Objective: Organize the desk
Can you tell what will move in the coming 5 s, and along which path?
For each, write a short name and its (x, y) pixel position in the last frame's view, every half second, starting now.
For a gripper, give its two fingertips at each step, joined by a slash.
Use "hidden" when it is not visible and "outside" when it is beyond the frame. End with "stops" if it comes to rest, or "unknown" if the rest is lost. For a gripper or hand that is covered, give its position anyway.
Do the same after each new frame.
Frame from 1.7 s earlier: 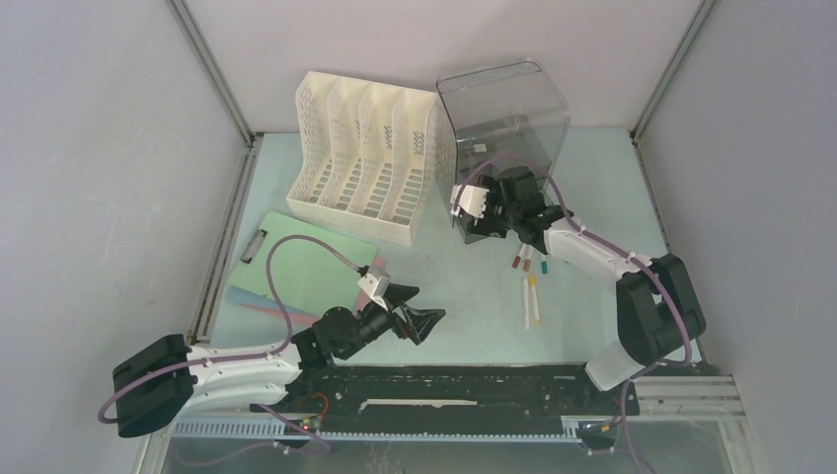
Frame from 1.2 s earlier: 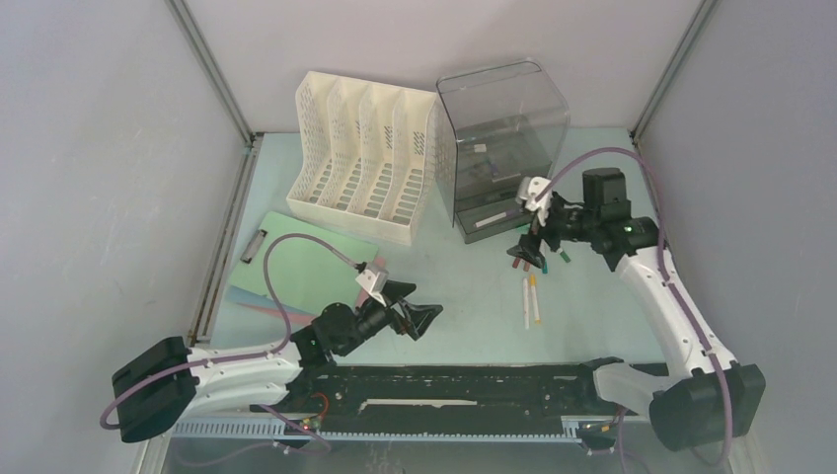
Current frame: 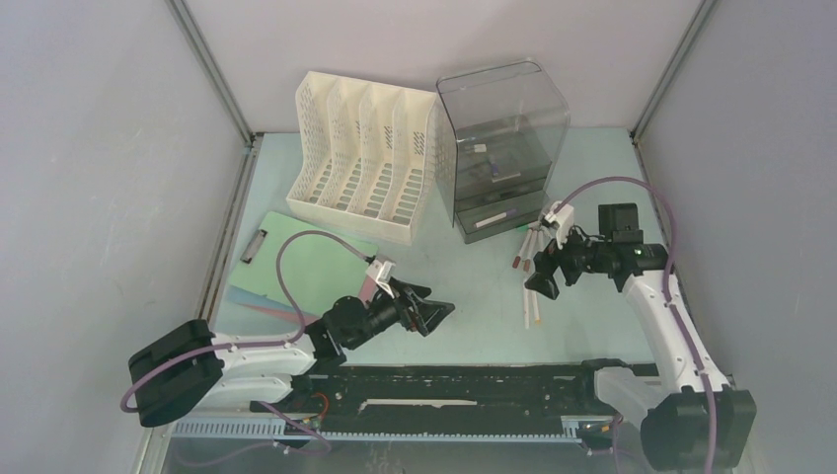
yellow-capped marker: (535, 300) (535, 300) (535, 300) (535, 299) (536, 297) (535, 296) (533, 276) (526, 253) hidden hidden hidden
robot's right gripper: (525, 284)/(544, 257) (524, 291)/(542, 269) (529, 299)/(538, 290) (532, 303)/(540, 296) (537, 299)/(539, 296) (537, 299)/(538, 298) (533, 279)/(534, 278) (532, 249)/(533, 246) (518, 222)/(518, 220) (502, 208)/(501, 206) (501, 210)/(499, 199)

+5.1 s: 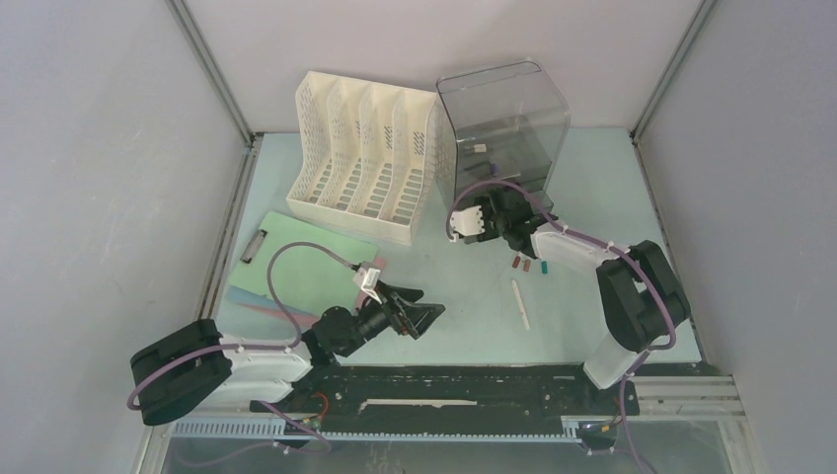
robot's left gripper: (423, 290)/(443, 304) (428, 293)/(446, 305) (453, 291)/(469, 299) (479, 288)/(497, 289) (490, 279)/(524, 278) (491, 288)/(528, 293) (499, 294)/(532, 307) (506, 294)/(528, 306) (502, 297)/(510, 301) (475, 300)/(476, 301) (452, 278)/(452, 279)
robot's right gripper: (501, 216)/(498, 195) (496, 232)/(502, 202) (516, 265)/(536, 230) (528, 250)/(553, 222) (539, 235)/(572, 212) (549, 224)/(586, 207) stops

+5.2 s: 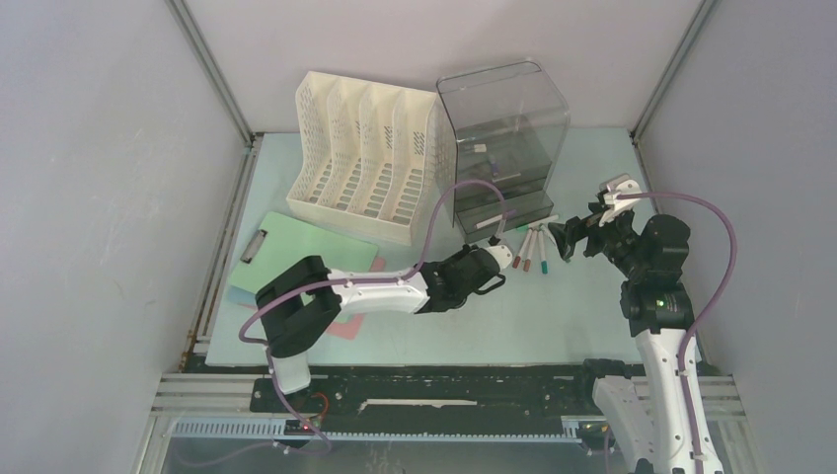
robot's left gripper: (453, 260)/(454, 261) (468, 229)/(468, 231) (489, 214)/(490, 215) (492, 206)/(493, 207) (485, 201)/(491, 215) (479, 197)/(493, 217) (459, 201)/(485, 227) (424, 206)/(457, 228) (402, 237)/(435, 255) (395, 240)/(428, 257) (395, 243)/(429, 260)
robot's right gripper: (551, 223)/(588, 204) (555, 221)/(593, 204) (559, 219)/(598, 203) (560, 218)/(599, 203) (562, 218)/(601, 203) (559, 221)/(598, 206) (555, 224)/(592, 209) (550, 232)/(583, 215) (551, 244)/(581, 226) (547, 248)/(572, 230) (555, 246)/(564, 240)

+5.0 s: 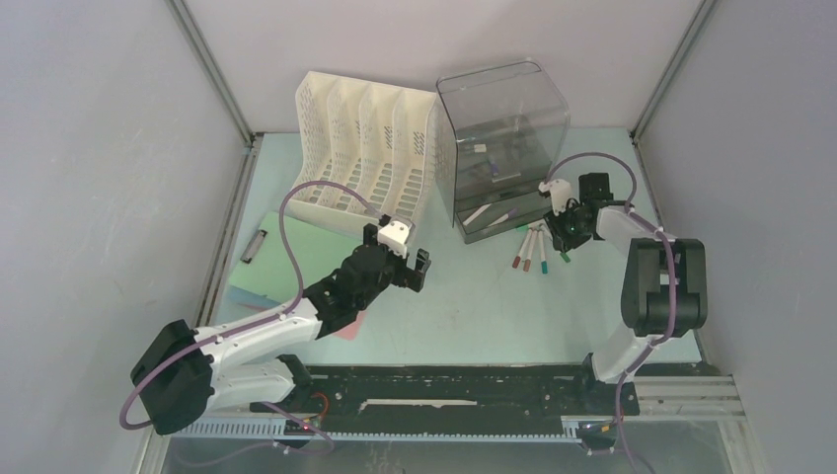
dark green-capped marker: (556, 244) (555, 244) (552, 245) (546, 242) (530, 236) (497, 233) hidden hidden hidden hidden (480, 216)
robot's right gripper: (555, 247)/(564, 241) (554, 252)/(560, 248) (555, 252)/(557, 251) (550, 249)/(552, 248) (534, 242)/(535, 241) (506, 240)/(507, 239) (509, 199)/(509, 197) (504, 189)/(504, 189) (499, 203)/(499, 203) (507, 230)/(515, 218) (535, 252)/(547, 239)

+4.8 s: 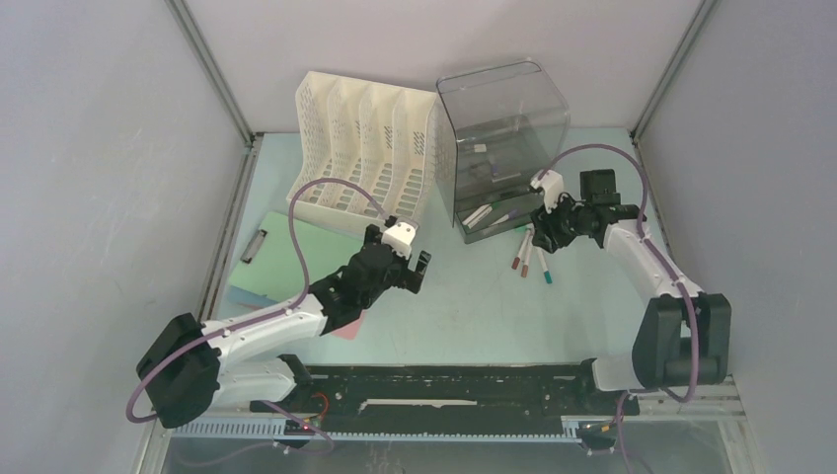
teal-capped marker: (543, 261) (543, 261) (542, 261) (541, 261) (541, 261) (540, 261) (539, 258) (537, 255) (536, 251) (536, 246) (537, 239)
red-capped marker: (523, 246) (523, 246) (522, 246) (518, 246) (511, 245) stops
robot's right gripper: (532, 243)/(543, 230) (539, 259)/(550, 249) (538, 265)/(543, 260) (540, 266)/(545, 260) (542, 264)/(544, 261) (542, 264)/(543, 262) (541, 260)/(542, 259) (539, 255)/(540, 254) (538, 252)/(539, 251) (539, 247)/(540, 246) (540, 240)/(541, 240)

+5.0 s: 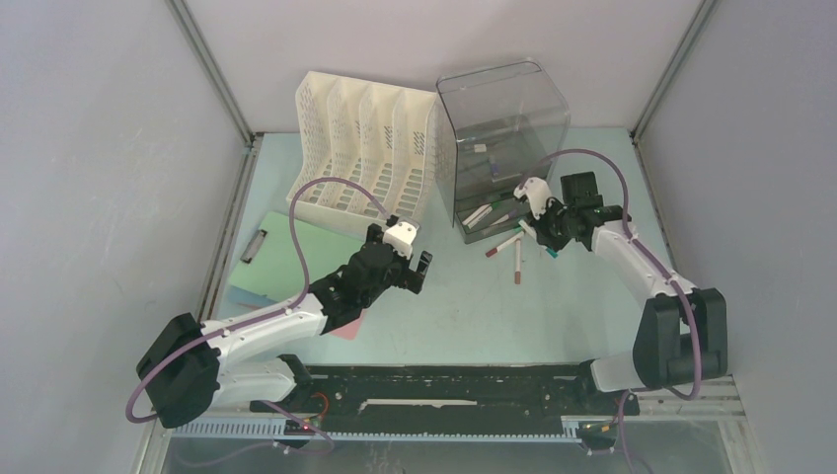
teal-capped marker: (538, 238) hidden (548, 272) (584, 320) (611, 347) (612, 348) (603, 340) (557, 312) (529, 294) (507, 258) (492, 230)
robot's right gripper: (540, 240)/(541, 239) (517, 231)/(518, 230) (501, 218)/(501, 218) (526, 269)/(526, 250) (604, 355)/(597, 317) (619, 358)/(614, 326) (608, 336)/(605, 323) (565, 312)/(565, 309) (533, 295)/(533, 293) (534, 264)/(534, 262) (512, 210)/(511, 206)

